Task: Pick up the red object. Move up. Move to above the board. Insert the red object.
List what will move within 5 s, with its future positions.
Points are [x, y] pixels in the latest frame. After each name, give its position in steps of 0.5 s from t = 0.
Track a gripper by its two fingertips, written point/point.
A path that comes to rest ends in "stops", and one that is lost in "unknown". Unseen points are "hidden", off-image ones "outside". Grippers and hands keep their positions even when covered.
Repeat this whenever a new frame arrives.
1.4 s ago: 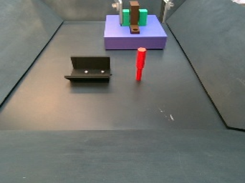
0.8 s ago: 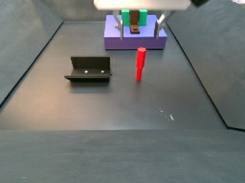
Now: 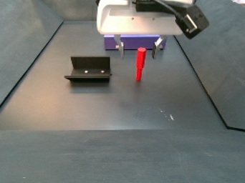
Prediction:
red peg: [140, 63] [140, 63] [139, 63] [142, 63] [142, 63] [144, 53] [146, 25] [147, 4] hidden hidden hidden
gripper: [122, 57]/[151, 57] [123, 61]/[152, 61] [132, 61]/[145, 61] [134, 61]/[147, 61] [135, 61]/[148, 61] [134, 60]/[147, 59] [137, 23]/[153, 23] outside outside outside outside

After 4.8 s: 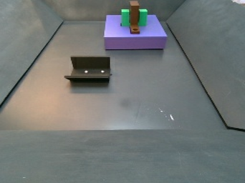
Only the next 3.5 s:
red peg: hidden hidden [140, 2] [138, 7] [137, 11] [135, 15] [135, 20] [135, 24]
gripper: outside outside outside [132, 3]/[143, 3] [128, 8]/[139, 9] [130, 11]/[141, 12] [130, 15]/[140, 16] [130, 24]/[140, 24]

